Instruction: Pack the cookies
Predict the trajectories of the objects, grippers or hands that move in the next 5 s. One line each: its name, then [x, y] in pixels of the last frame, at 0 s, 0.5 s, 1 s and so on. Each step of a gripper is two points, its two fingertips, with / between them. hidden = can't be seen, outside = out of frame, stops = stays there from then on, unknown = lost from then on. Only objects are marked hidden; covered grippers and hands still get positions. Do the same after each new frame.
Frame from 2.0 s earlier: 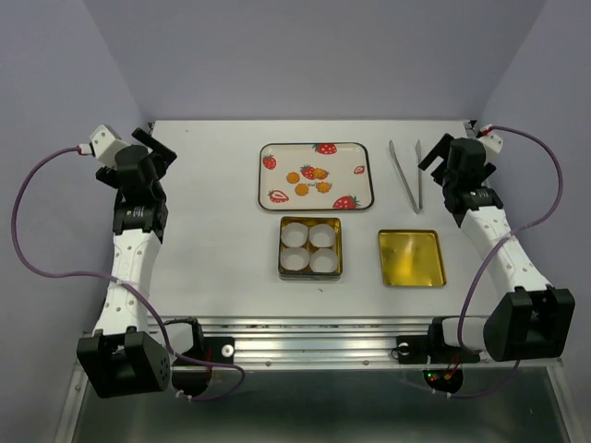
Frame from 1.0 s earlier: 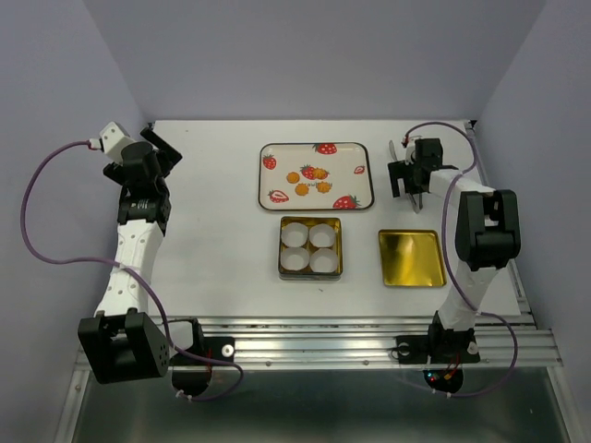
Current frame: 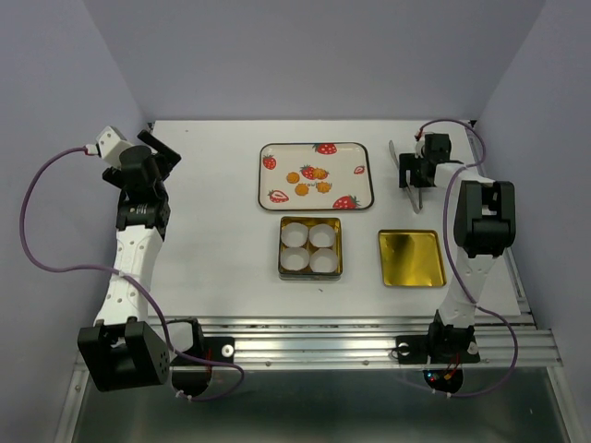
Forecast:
metal tongs: [408, 175] [412, 176] [416, 177] [416, 162] [377, 167] [346, 174] [341, 174] [338, 178] [339, 182] [340, 182] [344, 176]
robot's left gripper: [140, 171]/[164, 148] [140, 171]/[163, 148] [140, 171]/[164, 147] [142, 171]/[165, 147] [149, 171]/[172, 149] [153, 174]/[176, 152] stops
robot's right gripper: [405, 184]/[428, 183] [408, 184]/[423, 185] [417, 187]/[422, 188] [415, 163]/[423, 164] [376, 173]/[385, 171] [345, 180]/[356, 176] [340, 178]/[353, 174] [338, 185]/[351, 180] [337, 189]/[349, 184] [341, 188]/[349, 185] [344, 182]/[352, 179]

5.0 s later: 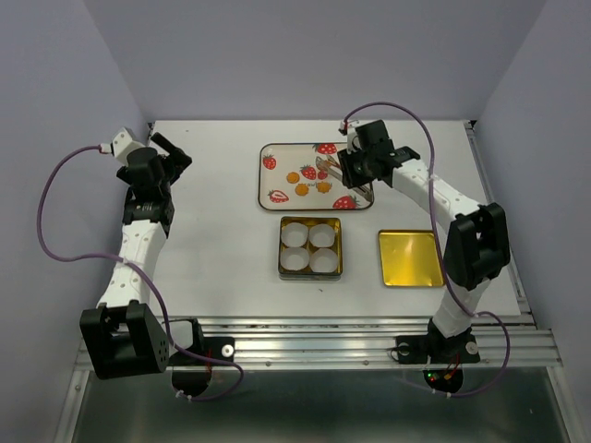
metal tongs: [344, 176] [349, 200] [348, 227] [348, 234] [351, 232] [351, 243] [352, 245] [349, 244] [349, 240] [349, 217] [345, 195]
orange swirl cookie: [325, 163] [327, 186] [322, 216] [321, 221] [321, 220] [320, 233] [322, 237] [321, 241] stops
robot's left gripper: [156, 171]/[179, 150] [181, 171]/[204, 153] [201, 169]/[226, 154] [204, 168]/[230, 154] [208, 169]/[234, 155] [210, 169]/[235, 155] [209, 170]/[235, 156] [208, 169]/[234, 156] [208, 168]/[234, 155] [208, 168]/[234, 155] [205, 164]/[231, 150]
robot's right gripper: [344, 182]/[352, 179] [351, 206]/[359, 203] [350, 234]/[358, 229] [351, 241]/[358, 235] [354, 239]/[361, 233] [354, 248]/[360, 242] [353, 251]/[361, 244] [351, 252]/[361, 244] [352, 248]/[361, 240] [351, 229]/[360, 222] [343, 196]/[353, 191]

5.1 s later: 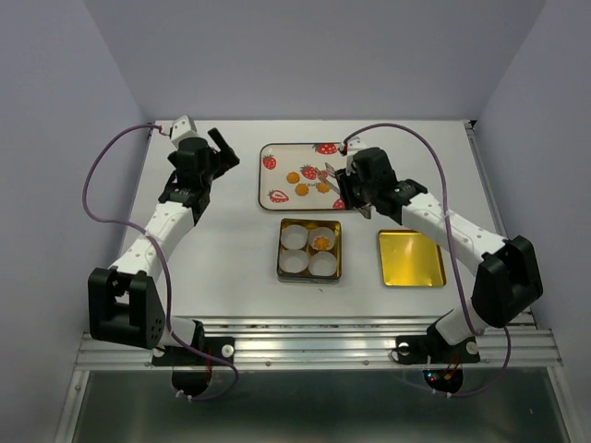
metal tongs: [344, 190] [343, 193] [342, 196] [341, 194] [340, 189] [328, 220] [329, 235] [327, 240] [326, 239] [328, 234] [327, 211]
orange swirl cookie: [323, 186] [323, 186] [324, 186] [324, 180] [321, 173] [297, 207] [297, 227] [296, 235] [295, 238] stops
robot's right gripper: [344, 195]/[354, 190] [343, 199]/[355, 194] [342, 203]/[355, 197] [343, 202]/[350, 199] [342, 193]/[350, 189] [331, 226]/[337, 220] [333, 242]/[338, 236] [331, 247]/[336, 240] [329, 249]/[336, 240] [330, 242]/[337, 232] [333, 218]/[341, 210]

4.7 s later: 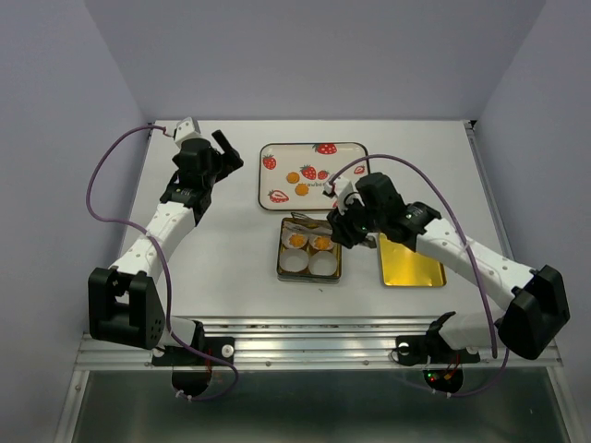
metal tongs: [328, 231] [327, 198] [318, 191] [314, 187] [314, 187] [313, 180] [321, 191] [327, 226] [343, 244] [351, 254] [350, 258]
round orange cookie: [293, 177] [293, 177] [293, 177] [293, 177] [294, 176] [293, 168] [297, 177] [297, 216] [312, 238] [320, 249] [320, 253]
robot's left gripper: [210, 167]/[236, 153] [209, 167]/[235, 153] [207, 167]/[233, 153] [206, 168]/[233, 153] [206, 168]/[232, 153] [206, 168]/[232, 153] [206, 168]/[232, 153] [210, 173]/[237, 159] [213, 173]/[239, 160] stops
robot's right gripper: [331, 238]/[337, 229] [328, 205]/[336, 198] [315, 191]/[325, 184] [317, 193]/[328, 185] [316, 193]/[324, 188] [316, 190]/[323, 185] [321, 190]/[328, 185] [330, 233]/[336, 227] [348, 251]/[354, 245] [354, 260]/[361, 254] [353, 263]/[360, 258]

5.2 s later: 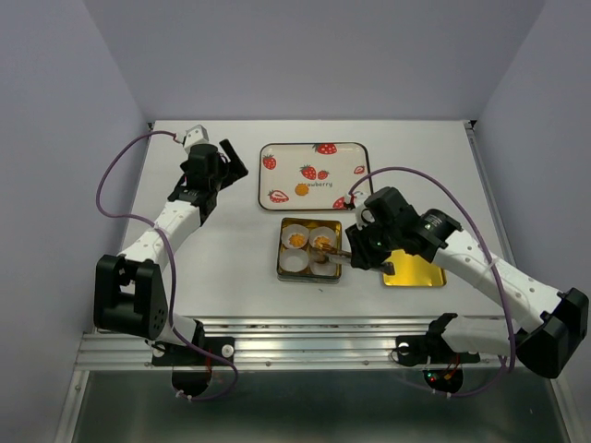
metal tongs: [349, 259] [350, 259] [349, 258] [349, 258] [351, 252] [331, 211] [319, 196] [317, 197] [317, 197] [319, 201] [325, 219]
round orange cookie: [301, 189] [301, 189] [301, 189] [301, 189] [301, 189] [301, 189] [301, 189] [301, 189] [302, 187] [301, 190] [296, 210]
robot's right gripper: [352, 264]/[359, 259] [353, 264]/[360, 260] [351, 264]/[360, 258] [350, 265]/[361, 257] [353, 260]/[362, 253] [334, 214]/[344, 209] [318, 200]/[332, 193] [318, 202]/[330, 197] [317, 203]/[327, 199] [320, 197]/[329, 193] [325, 236]/[330, 230]

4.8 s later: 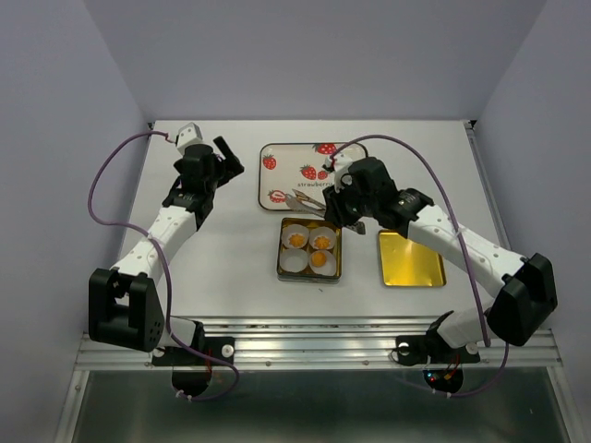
metal tongs: [324, 211] [326, 235] [328, 255] [327, 253] [330, 238] [367, 199] [406, 178] stops
round orange cookie: [296, 199] [295, 230] [294, 255] stops
robot's left gripper: [210, 173]/[237, 159] [215, 177]/[241, 164] [216, 179]/[242, 165] [216, 178]/[242, 165] [215, 178]/[241, 165] [216, 179]/[243, 166] [222, 192]/[248, 180] [223, 191]/[249, 180] [227, 191]/[253, 180] stops
robot's right gripper: [325, 217]/[332, 212] [329, 255]/[334, 248] [332, 259]/[336, 252] [330, 262]/[337, 251] [332, 248]/[340, 238] [362, 193]/[370, 191] [406, 184]/[415, 185] [400, 191]/[421, 192] [395, 189]/[425, 191] [372, 255]/[393, 253] [382, 261]/[382, 261]

